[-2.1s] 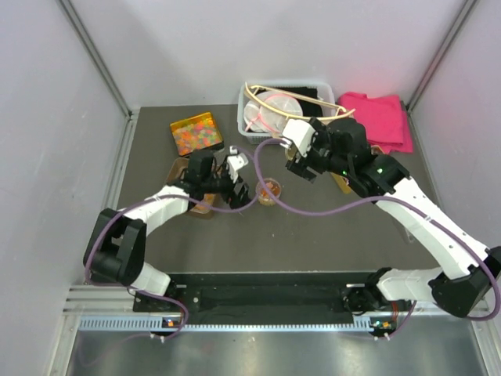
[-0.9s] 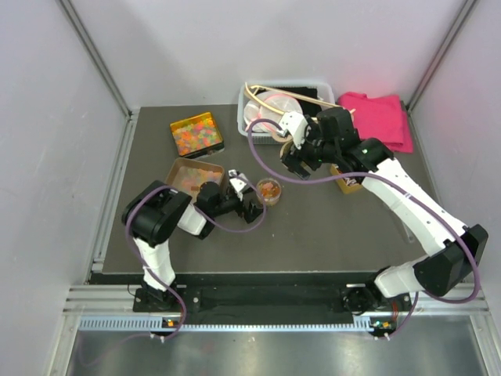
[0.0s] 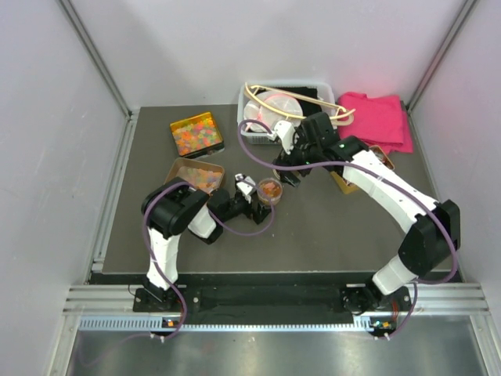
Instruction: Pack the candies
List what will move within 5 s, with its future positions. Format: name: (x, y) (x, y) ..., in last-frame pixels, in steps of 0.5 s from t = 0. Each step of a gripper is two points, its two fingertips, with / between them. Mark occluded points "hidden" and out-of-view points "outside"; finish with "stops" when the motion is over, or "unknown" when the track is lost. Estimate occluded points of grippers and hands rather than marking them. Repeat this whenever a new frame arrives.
clear candy jar: (269, 192) (273, 195) (277, 198) (282, 202) (284, 204) (285, 205) (284, 206) (283, 207) (281, 210) (279, 212) (278, 213)
round gold lid: (286, 167) (280, 173) (281, 184) (284, 196) (284, 199) (285, 202) (284, 202) (283, 203) (283, 204) stops
robot's left gripper: (260, 191)/(274, 207) (262, 192)/(276, 208) (270, 199)/(281, 218) (272, 201)/(282, 221) (273, 202)/(283, 222) (274, 202)/(283, 222) stops
robot's right gripper: (282, 179)/(295, 158) (276, 184)/(287, 165) (275, 187)/(285, 170) (283, 204)/(294, 188) (280, 203)/(290, 186) (284, 209)/(293, 191) (281, 210)/(292, 192) (279, 209)/(291, 193) (277, 215)/(287, 198) (274, 218)/(283, 202) (274, 218)/(284, 202)

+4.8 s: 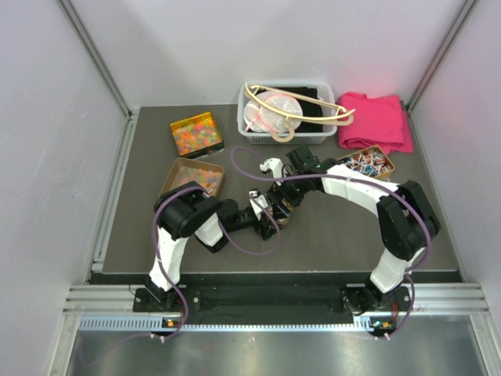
robot's right gripper: (274, 218)/(283, 202) (275, 218)/(287, 202) (273, 217)/(287, 199) (274, 219)/(287, 199) (272, 227)/(280, 204) (272, 226)/(279, 204) (275, 225)/(283, 207) (279, 224)/(287, 208) (278, 223)/(290, 210) (278, 215)/(291, 205) (273, 216)/(288, 205)

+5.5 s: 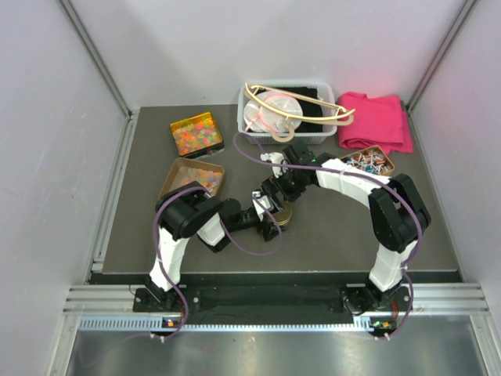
robot's right gripper: (269, 213)/(285, 200) (280, 211)/(292, 193) (292, 219)/(296, 195) (286, 225)/(287, 200) (283, 223)/(284, 198) (280, 222)/(282, 198) (279, 220)/(282, 200) (276, 218)/(284, 201) (274, 218)/(287, 198) (285, 225)/(290, 202) (297, 213)/(297, 188)

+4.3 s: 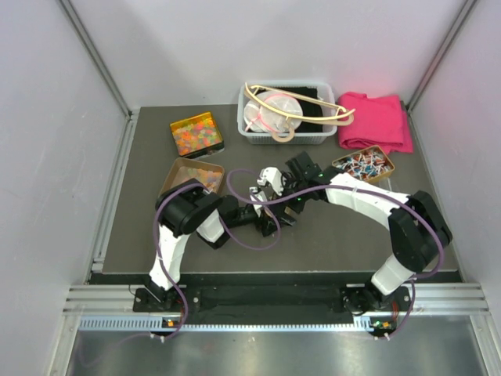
clear candy jar: (276, 211) (277, 212) (280, 214) (282, 219) (283, 224) (282, 224) (282, 224) (281, 222) (279, 217) stops
round gold lid: (279, 207) (278, 208) (281, 210) (282, 215) (283, 220) (283, 220) (283, 221) (282, 218) (281, 212) stops
robot's left gripper: (278, 204)/(286, 224) (279, 204)/(287, 224) (282, 207)/(289, 226) (287, 212)/(290, 233) (289, 217)/(290, 238) (289, 217)/(290, 238) (289, 218)/(290, 239) (287, 215)/(290, 236) (282, 209)/(288, 229) stops
robot's right gripper: (279, 223)/(287, 200) (294, 218)/(297, 194) (295, 212)/(291, 187) (296, 222)/(288, 197) (290, 226)/(281, 201) (288, 231)/(279, 208) (287, 230)/(280, 210) (283, 228)/(282, 208) (275, 223)/(281, 203) (274, 222)/(282, 199) (287, 226)/(285, 202)

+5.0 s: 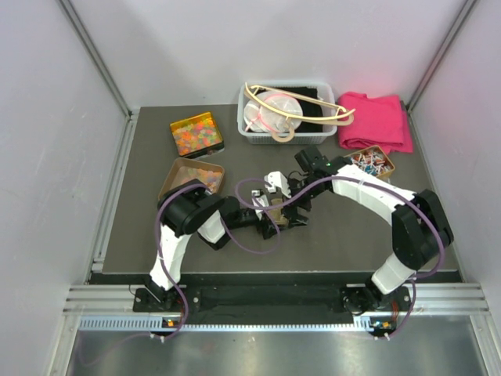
clear candy jar: (279, 215) (283, 227) (283, 229) (283, 228) (282, 228) (281, 228) (279, 226) stops
round gold lid: (280, 211) (283, 222) (284, 224) (284, 223) (284, 223) (283, 223) stops
robot's left gripper: (281, 207)/(288, 227) (290, 220)/(290, 241) (290, 221)/(290, 242) (290, 220)/(290, 241) (290, 220)/(290, 241) (289, 219)/(290, 240) (287, 217)/(289, 239) (280, 208)/(286, 228) (280, 206)/(287, 227) (285, 212)/(289, 233) (287, 215)/(289, 236)
robot's right gripper: (288, 226)/(285, 202) (289, 225)/(281, 201) (289, 231)/(281, 207) (291, 233)/(283, 210) (288, 235)/(281, 212) (285, 233)/(281, 214) (282, 233)/(282, 213) (279, 224)/(286, 208) (283, 227)/(287, 204) (283, 220)/(281, 196) (286, 225)/(281, 201)

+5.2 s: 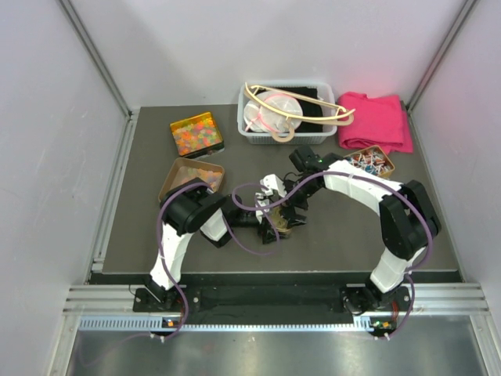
clear candy jar: (280, 223) (279, 224) (279, 224) (277, 224) (275, 223) (274, 220) (276, 216) (283, 206) (285, 201) stops
round gold lid: (281, 219) (280, 220) (279, 220) (278, 219) (277, 217) (277, 215) (278, 211) (283, 202) (285, 198) stops
robot's left gripper: (288, 215)/(289, 236) (288, 215)/(289, 237) (288, 215)/(290, 238) (288, 214)/(290, 237) (285, 213)/(287, 236) (279, 211)/(282, 234) (276, 208)/(280, 230) (268, 211)/(271, 232) (261, 193)/(266, 213) (232, 130)/(244, 149) (177, 106)/(205, 115)
robot's right gripper: (287, 227)/(281, 203) (286, 230)/(280, 206) (286, 232)/(280, 209) (280, 229)/(280, 210) (278, 228)/(281, 208) (277, 226)/(281, 206) (279, 221)/(285, 203) (285, 209)/(295, 186) (287, 203)/(297, 179) (307, 178)/(323, 154) (348, 133)/(382, 114)

